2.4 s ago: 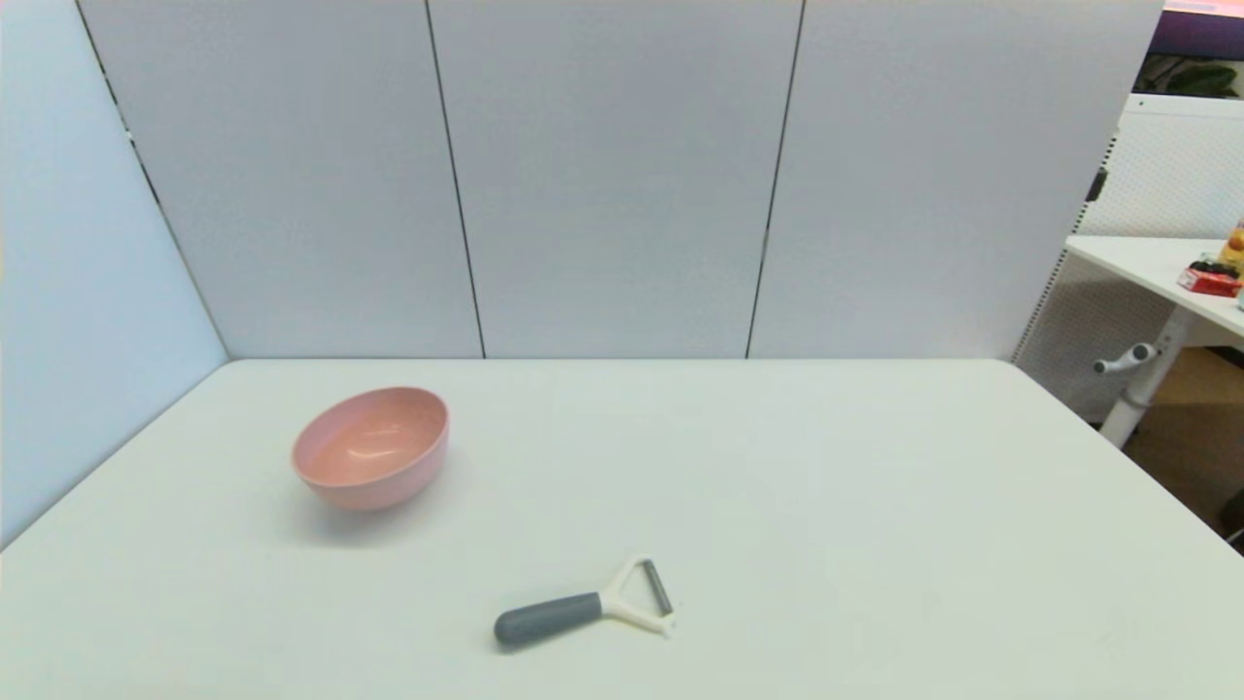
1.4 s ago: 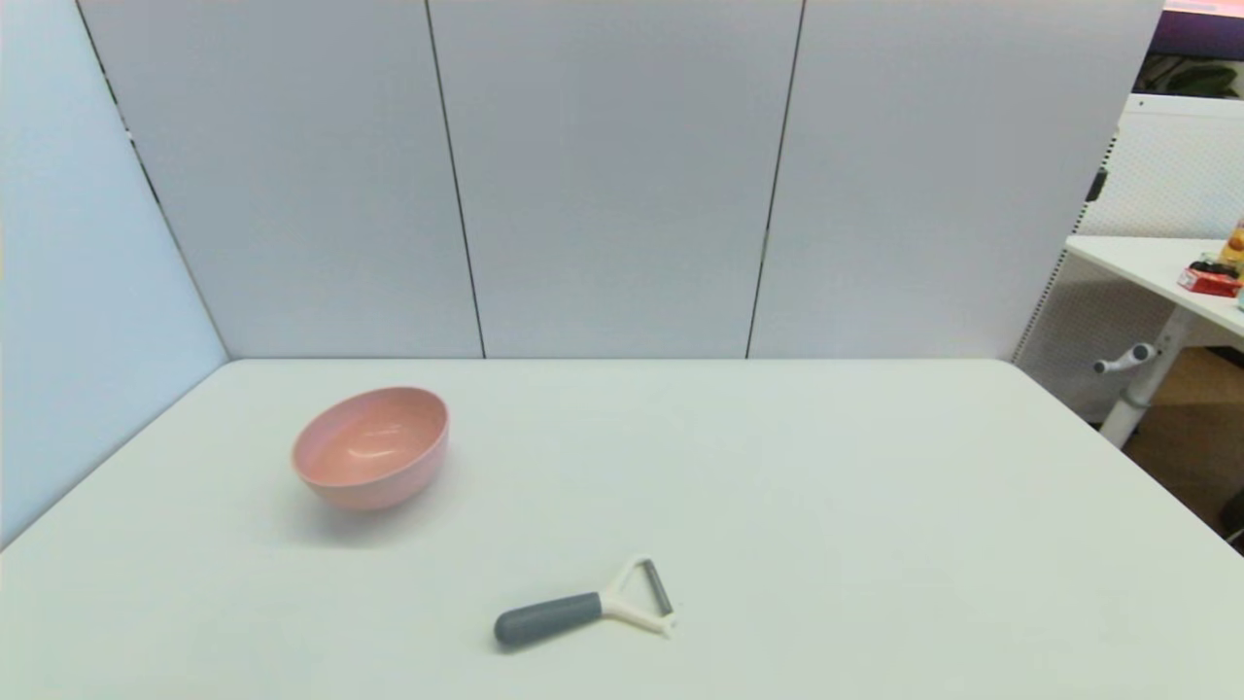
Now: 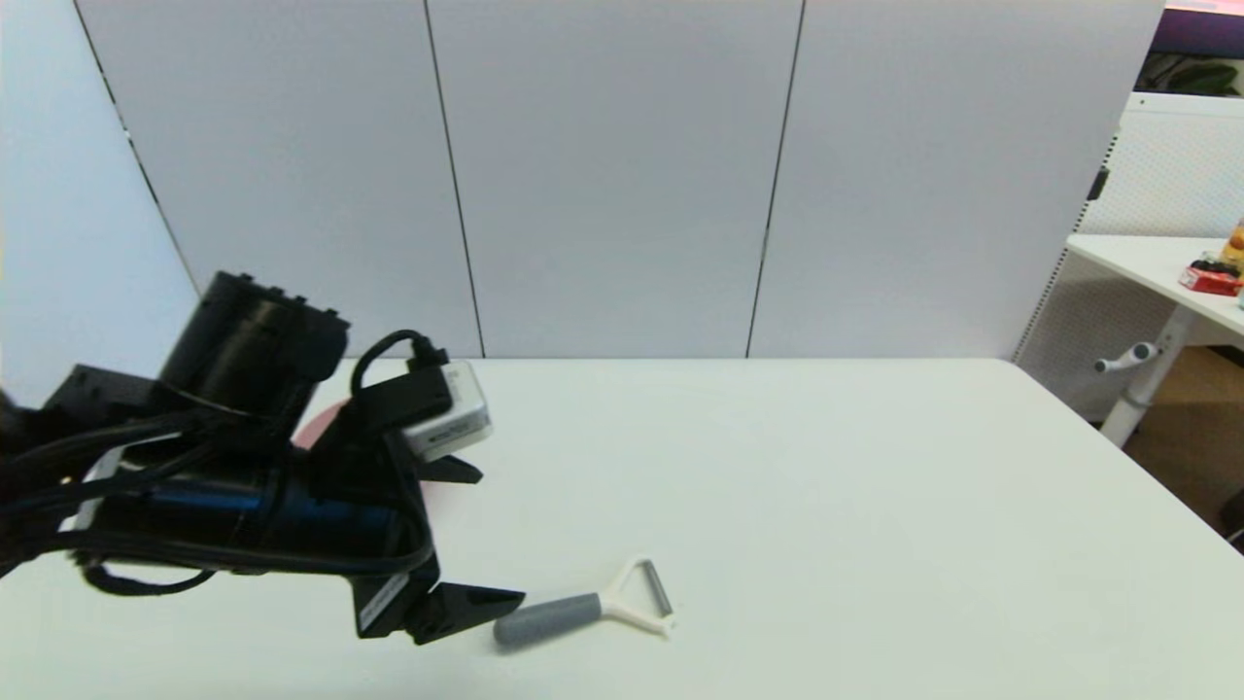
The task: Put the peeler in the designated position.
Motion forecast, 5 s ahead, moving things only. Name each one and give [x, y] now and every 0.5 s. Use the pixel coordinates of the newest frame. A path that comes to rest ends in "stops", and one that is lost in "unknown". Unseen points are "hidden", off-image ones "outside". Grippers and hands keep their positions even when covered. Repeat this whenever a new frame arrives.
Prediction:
robot's left gripper: [479, 528] [504, 612] [531, 594] [535, 605] [539, 601] [547, 595] [547, 600] stops

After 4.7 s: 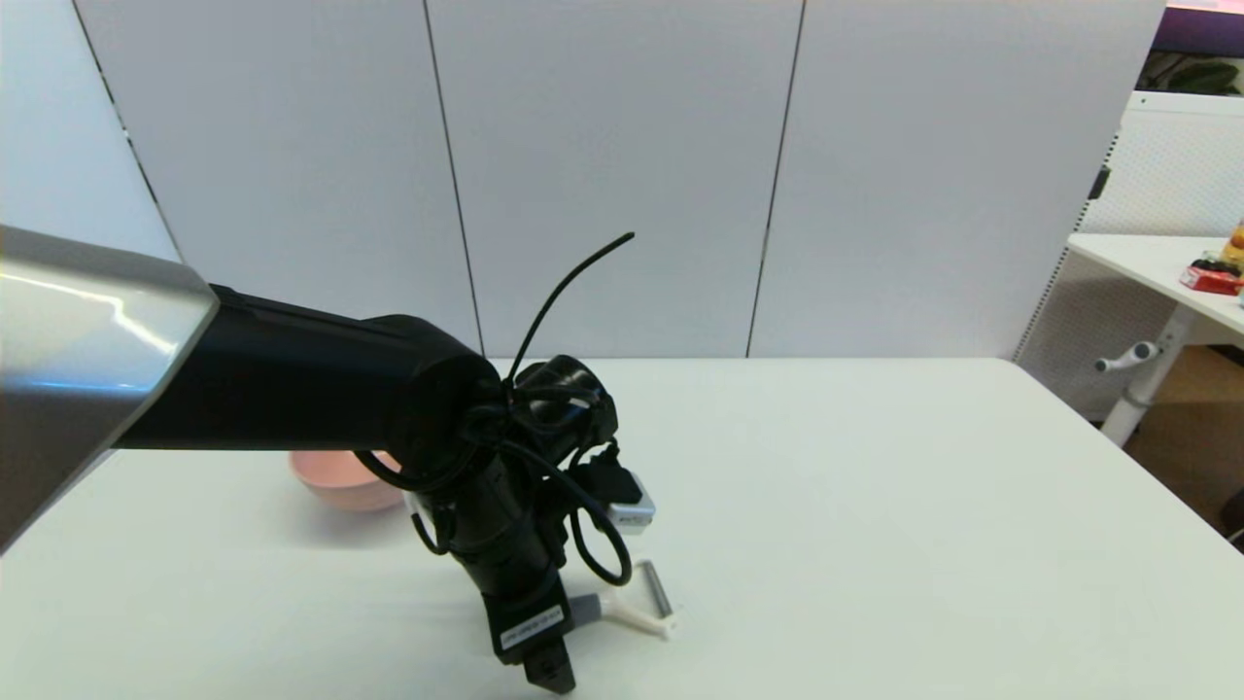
white peeler with gray handle: [585, 609] [560, 603] [535, 597] [407, 593] [321, 585] [347, 563] [361, 552] [365, 550] stops
robot's left gripper: [544, 606] [545, 607] [529, 603] [335, 619] [256, 591] [315, 558] [320, 548] [325, 548] [327, 546] [327, 546] [299, 549]

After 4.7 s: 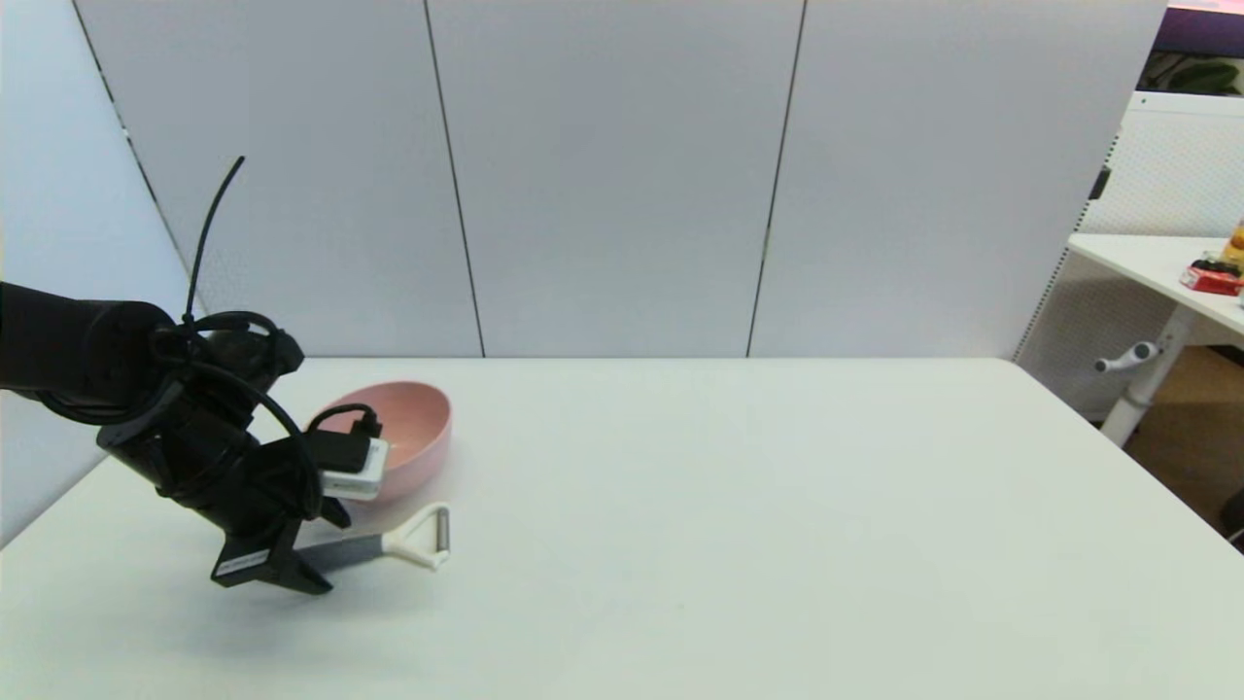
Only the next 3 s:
robot's left gripper: [326, 544] [247, 577] [37, 695] outside outside outside outside

